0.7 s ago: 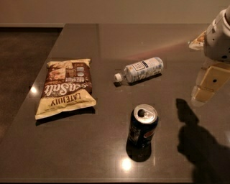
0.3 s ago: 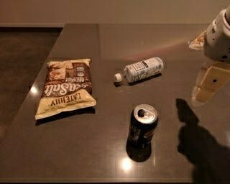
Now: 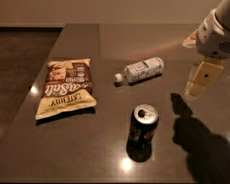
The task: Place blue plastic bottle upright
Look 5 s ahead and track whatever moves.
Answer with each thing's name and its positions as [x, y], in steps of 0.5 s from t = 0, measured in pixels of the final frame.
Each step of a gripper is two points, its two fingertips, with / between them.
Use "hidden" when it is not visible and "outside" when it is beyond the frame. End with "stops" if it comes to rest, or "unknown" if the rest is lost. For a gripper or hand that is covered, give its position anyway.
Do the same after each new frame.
clear plastic bottle with blue label: [141, 70] [141, 70] [141, 70] [141, 70] [141, 70] [141, 71] [141, 71] [143, 67] [144, 57] [146, 47] [149, 44]
robot gripper: [189, 98]/[184, 44] [176, 86]/[169, 42] [162, 78]/[153, 38] [154, 77]/[143, 42] [147, 81]/[133, 48] [142, 85]/[128, 56] [135, 83]/[129, 65] [135, 76]/[130, 59] [135, 64]/[132, 49] [136, 50]/[136, 36] [140, 43]/[143, 29]

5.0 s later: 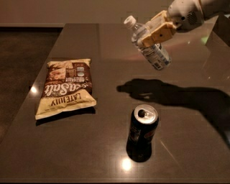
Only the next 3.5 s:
clear plastic bottle with blue label: [149, 44] [148, 49] [146, 54] [143, 59] [141, 64] [139, 66] [139, 67] [139, 68]
robot gripper: [140, 43]/[143, 29] [141, 47]/[146, 34] [140, 52]/[147, 39] [138, 56]/[147, 45] [137, 60]/[147, 49] [137, 63]/[147, 52] [137, 66]/[146, 54] [137, 68]/[146, 55]

